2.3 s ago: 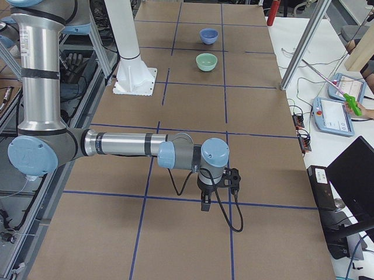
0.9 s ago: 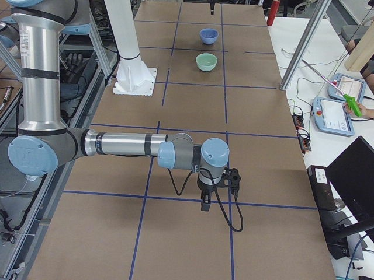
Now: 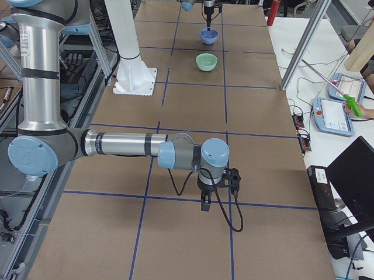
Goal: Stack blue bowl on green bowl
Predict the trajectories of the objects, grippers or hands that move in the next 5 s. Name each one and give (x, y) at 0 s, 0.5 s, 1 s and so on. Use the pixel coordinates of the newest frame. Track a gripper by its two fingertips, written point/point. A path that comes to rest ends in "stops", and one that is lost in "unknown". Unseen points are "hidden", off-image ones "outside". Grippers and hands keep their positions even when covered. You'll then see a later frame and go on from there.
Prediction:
blue bowl: (209, 36) (209, 36) (209, 36) (209, 31) (210, 23) (211, 24) (210, 36) (209, 47) (208, 53) (208, 56) (207, 58)
right gripper: (209, 31)/(209, 28) (208, 31)/(208, 29) (208, 32)/(208, 30) (209, 27)/(209, 25) (210, 19)/(210, 17) (210, 20)/(210, 18) (208, 32)/(208, 30) (207, 43)/(207, 41) (206, 48)/(206, 46) stops

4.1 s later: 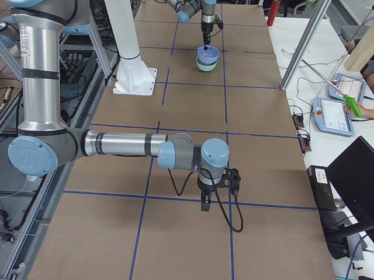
right gripper: (206, 50)/(206, 48) (205, 50)/(205, 48) (205, 51)/(205, 48) (210, 43)/(210, 40) (217, 31)/(217, 29) (220, 17)/(220, 15) (220, 5)/(220, 2) outside outside outside outside

